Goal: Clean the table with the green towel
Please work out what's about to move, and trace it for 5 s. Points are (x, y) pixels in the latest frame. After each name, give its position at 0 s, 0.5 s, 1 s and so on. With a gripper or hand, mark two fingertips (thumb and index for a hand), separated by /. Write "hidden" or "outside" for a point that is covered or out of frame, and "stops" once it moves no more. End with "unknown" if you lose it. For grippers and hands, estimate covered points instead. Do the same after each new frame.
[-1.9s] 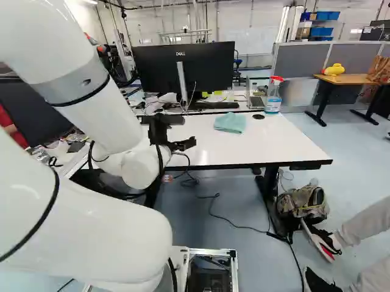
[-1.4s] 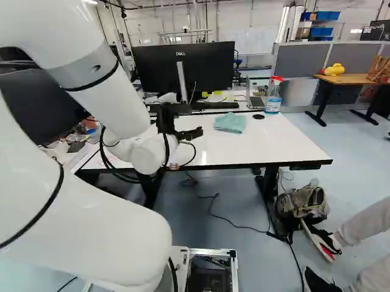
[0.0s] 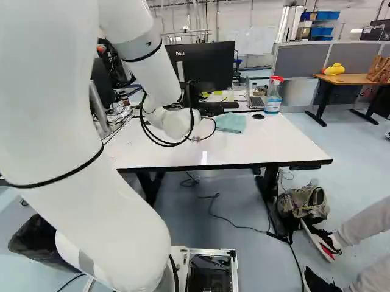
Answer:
green towel: (230, 123) (230, 123) (230, 123) (230, 123) (230, 123) (230, 123) (230, 123) (230, 123) (229, 122) (229, 120) (222, 117)
robot's right gripper: (198, 108)/(222, 109) (205, 104)/(228, 106) (210, 102)/(232, 104) (214, 103)/(236, 105) (219, 107)/(240, 109) (224, 114)/(244, 116) (226, 119)/(246, 122) (231, 120)/(241, 121) (235, 120)/(237, 121) (234, 116)/(236, 116) (227, 112)/(230, 113)

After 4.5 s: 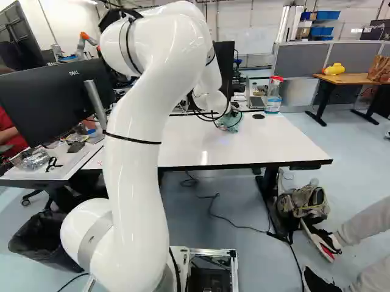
green towel: (229, 120) (222, 117) (215, 114) (207, 113) (199, 114) (190, 116) (181, 117) (172, 118) (163, 120) (154, 121) (146, 127)
robot's right gripper: (234, 116)/(236, 116) (227, 112)/(230, 113) (219, 108)/(222, 108) (211, 108)/(213, 108) (202, 109)/(205, 109) (193, 110)/(196, 110) (184, 111)/(187, 111) (175, 112)/(178, 112) (166, 113)/(169, 113) (157, 116)/(160, 116) (149, 122)/(152, 121)

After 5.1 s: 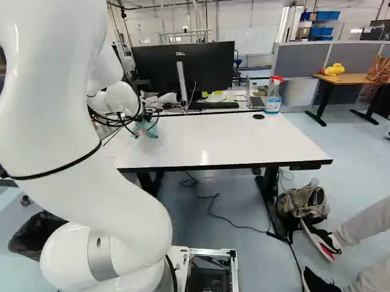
green towel: (145, 128) (140, 133) (138, 136) (137, 140) (139, 140) (140, 141) (140, 141) (139, 139) (136, 136) (129, 138) (122, 142)
robot's right gripper: (148, 123)/(151, 122) (143, 127)/(146, 126) (140, 131)/(143, 131) (141, 136)/(144, 136) (143, 137)/(146, 136) (144, 138)/(147, 137) (145, 141)/(148, 140) (143, 138)/(146, 138) (139, 135)/(142, 135) (131, 138)/(134, 137) (125, 142)/(128, 142)

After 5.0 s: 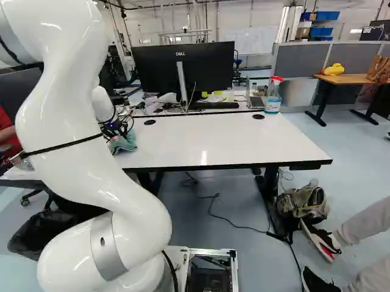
green towel: (122, 142) (126, 143) (134, 140) (133, 139) (131, 138) (128, 137) (123, 141) (126, 143) (130, 143) (135, 140) (140, 136)
robot's right gripper: (125, 142)/(128, 142) (130, 143)/(133, 142) (139, 138)/(142, 138) (142, 134)/(145, 133) (138, 133)/(140, 132) (130, 136)/(133, 135) (125, 141)/(128, 140) (129, 143)/(132, 142) (136, 143)/(139, 142) (136, 138)/(139, 138) (144, 130)/(147, 129)

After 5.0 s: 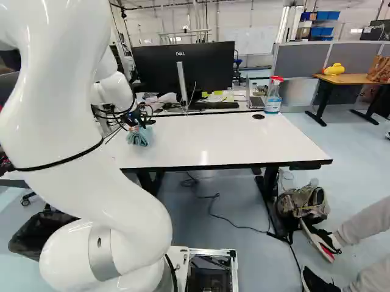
green towel: (140, 136) (143, 135) (147, 134) (149, 134) (146, 132) (139, 130) (129, 132) (118, 136) (108, 141) (106, 145) (107, 151)
white game controller: hidden hidden hidden hidden hidden (383, 191) (378, 194) stops
human hand on the left: outside outside outside outside outside (388, 198)/(370, 196) (387, 199)/(363, 198) (387, 200)/(364, 201) stops
human hand on the right: outside outside outside outside outside (385, 182)/(370, 185) (382, 186)/(363, 187) (383, 191)/(363, 190) (384, 192)/(365, 193) stops
robot's right gripper: (144, 130)/(147, 129) (150, 126)/(153, 126) (153, 127)/(156, 127) (153, 127)/(156, 127) (152, 126)/(155, 125) (143, 121)/(146, 120) (133, 124)/(136, 124) (122, 129)/(126, 128) (111, 133)/(115, 132) (110, 136)/(114, 134) (112, 144)/(116, 143)

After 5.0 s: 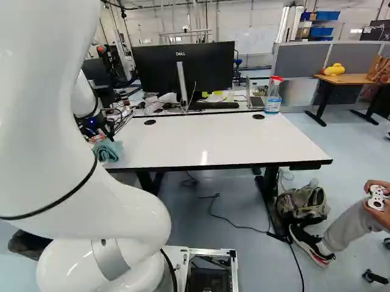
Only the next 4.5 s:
green towel: (107, 151) (110, 154) (112, 158) (113, 160) (114, 161) (113, 159) (112, 155) (105, 157) (112, 159) (118, 162)
robot's right gripper: (112, 144)/(116, 143) (112, 150)/(116, 149) (114, 153)/(118, 152) (117, 159)/(120, 158) (117, 161)/(121, 160) (118, 159)/(121, 158) (114, 155)/(118, 154) (106, 160)/(110, 159) (108, 164)/(112, 163) (119, 163)/(123, 162)

